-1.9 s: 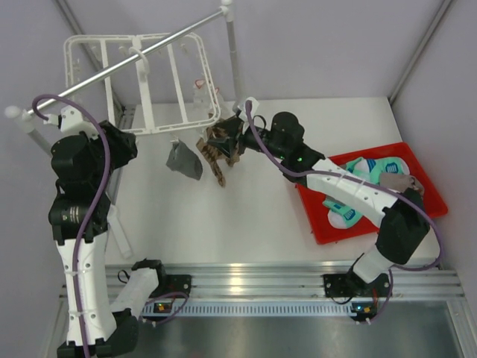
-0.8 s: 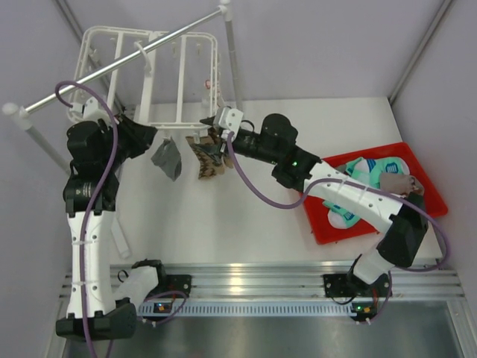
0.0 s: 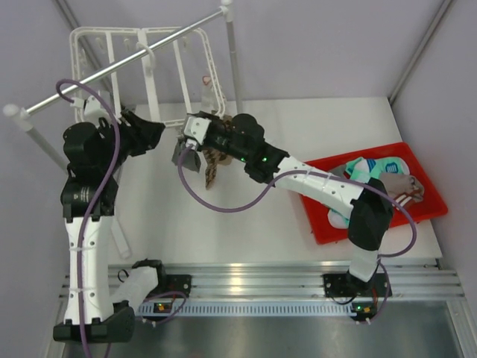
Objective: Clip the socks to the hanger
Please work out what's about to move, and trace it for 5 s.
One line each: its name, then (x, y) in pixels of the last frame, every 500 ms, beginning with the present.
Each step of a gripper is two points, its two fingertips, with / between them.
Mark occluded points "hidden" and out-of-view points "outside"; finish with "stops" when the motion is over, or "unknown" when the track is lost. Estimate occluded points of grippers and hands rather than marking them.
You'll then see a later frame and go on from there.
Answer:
white clip hanger: (148, 79) (146, 83) (154, 82) (166, 78) (165, 75) (164, 75) (166, 74) (164, 77) (159, 83) (156, 84) (154, 85)
grey sock: (186, 155) (198, 154) (210, 146) (222, 138) (220, 132) (227, 136) (227, 136) (223, 136) (220, 140) (214, 154) (211, 154)
brown argyle sock: (212, 157) (219, 154) (228, 144) (238, 135) (238, 127) (243, 126) (242, 126) (238, 126) (237, 132) (229, 146) (227, 148)
brown argyle sock: (224, 140) (232, 136) (239, 127) (246, 114) (245, 107) (247, 107) (247, 106) (244, 109) (243, 117) (238, 126) (235, 129)
white sock with red trim: (212, 94) (202, 84) (206, 81) (217, 74) (215, 71) (213, 71) (215, 70) (214, 73) (210, 82) (207, 85) (205, 84)
robot's left gripper: (149, 128)/(162, 124) (92, 122)/(114, 111) (99, 118)/(110, 112) (117, 117)/(122, 115) (124, 118)/(128, 116) (124, 118)/(129, 116) (125, 118)/(129, 116) (130, 119)/(136, 116) (137, 114)/(152, 114) (160, 127)/(173, 130) (167, 132)/(179, 135)
robot's right gripper: (182, 129)/(188, 114) (203, 113)/(208, 101) (207, 108)/(212, 95) (210, 122)/(216, 106) (209, 146)/(213, 132) (197, 144)/(205, 127) (185, 136)/(193, 120) (188, 131)/(189, 127) (182, 139)/(182, 134) (180, 143)/(180, 138) (176, 146)/(177, 141)

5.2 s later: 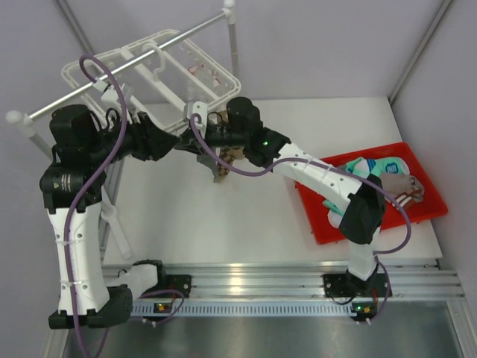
white clip hanger: (153, 85) (159, 83) (170, 81) (170, 81) (171, 80) stops
brown argyle sock: (226, 149) (230, 144) (238, 146) (235, 142) (235, 146) (234, 143) (232, 143) (236, 141) (235, 144) (239, 140) (235, 144)
brown argyle sock: (234, 131) (237, 125) (244, 128) (245, 127) (248, 127) (246, 126) (245, 129) (250, 126) stops
white sock with red trim: (203, 83) (209, 82) (226, 82) (226, 82) (227, 82) (226, 83) (224, 84) (229, 83) stops
robot's left gripper: (165, 135)/(179, 138) (158, 142)/(172, 144) (157, 140)/(171, 139) (162, 135)/(175, 134) (165, 134)/(177, 133) (166, 133)/(172, 133) (163, 132)/(168, 131) (169, 133)/(173, 133) stops
robot's right gripper: (174, 147)/(174, 142) (171, 149)/(172, 144) (170, 145)/(171, 141) (170, 145)/(171, 141) (170, 145)/(171, 140) (171, 145)/(171, 140) (188, 180)/(190, 151) (270, 177)/(279, 152) (350, 196)/(350, 177) (348, 204)/(345, 188) (340, 200)/(337, 192)

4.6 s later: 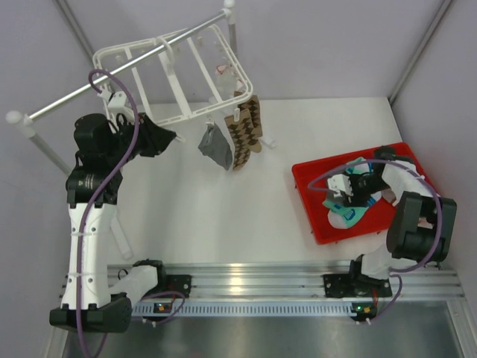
grey sock: (338, 186) (337, 185) (335, 181) (298, 178) (230, 186) (208, 166) (204, 159) (199, 159) (200, 159) (198, 158) (196, 157)
brown argyle sock: (241, 139) (233, 146) (238, 143) stops
robot's right gripper: (345, 205)/(342, 190) (339, 199)/(338, 195) (336, 186)/(336, 185) (305, 163)/(305, 163) (234, 170)/(234, 170) (202, 153)/(203, 152) (198, 150)/(199, 149) (192, 147)/(193, 146) (192, 147)/(192, 147) (189, 146)/(190, 146) (188, 145)/(189, 144)

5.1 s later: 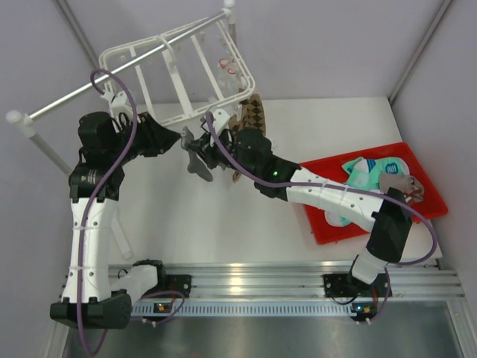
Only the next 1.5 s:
white clip hanger: (175, 75) (169, 76) (164, 77) (165, 78)
grey sock: (196, 157) (199, 157) (175, 151) (187, 162)
grey sock: (215, 146) (212, 147) (205, 148) (211, 148)
brown argyle sock: (240, 142) (233, 145) (229, 154) (232, 146)
brown argyle sock: (254, 122) (247, 128) (245, 137) (246, 125)
white sock with red trim: (230, 76) (225, 83) (221, 84) (224, 85)
robot's left gripper: (173, 135)/(179, 135) (164, 135)/(185, 135) (154, 146)/(179, 151) (137, 159)/(168, 167)
robot's right gripper: (189, 144)/(190, 143) (194, 138)/(194, 137) (202, 148)/(211, 135) (262, 157)/(285, 132)

